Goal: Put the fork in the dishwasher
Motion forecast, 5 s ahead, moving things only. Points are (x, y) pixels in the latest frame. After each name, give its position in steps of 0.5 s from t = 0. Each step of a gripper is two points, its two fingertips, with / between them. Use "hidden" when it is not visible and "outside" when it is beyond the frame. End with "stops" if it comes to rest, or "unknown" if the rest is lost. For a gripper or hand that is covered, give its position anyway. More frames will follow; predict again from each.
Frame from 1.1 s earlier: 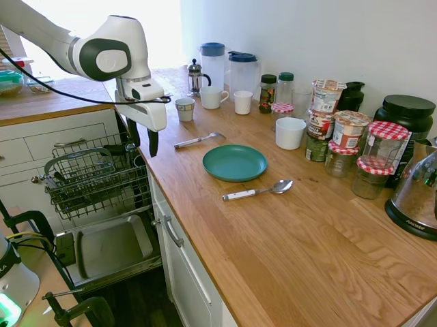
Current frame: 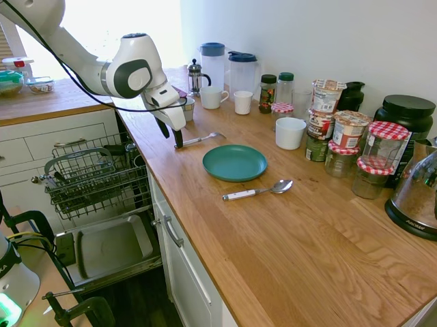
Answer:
white-handled fork: (199, 140) (199, 140) (199, 140) (199, 140) (199, 139) (194, 135) (175, 127) (143, 130) (111, 133) (88, 136) (84, 140)
gripper: (179, 146)/(167, 137) (185, 147)/(175, 138) (187, 148)/(177, 139) (190, 147)/(181, 139) (188, 145)/(183, 141) (186, 145)/(185, 143) (166, 116)/(164, 115) (119, 101)/(116, 100) (95, 110)/(93, 110) (86, 123)/(84, 123) (81, 127)/(78, 126)

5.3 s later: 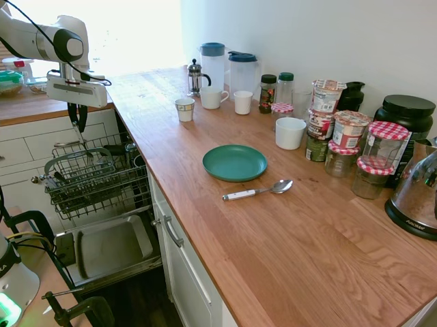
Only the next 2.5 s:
white-handled fork: (82, 142) (83, 150) (85, 157) (86, 165) (88, 170) (90, 174)
gripper: (81, 130)/(79, 130) (83, 139)/(81, 138) (85, 146)/(83, 145) (86, 155)/(84, 154) (88, 161)/(86, 160) (90, 160)/(88, 160)

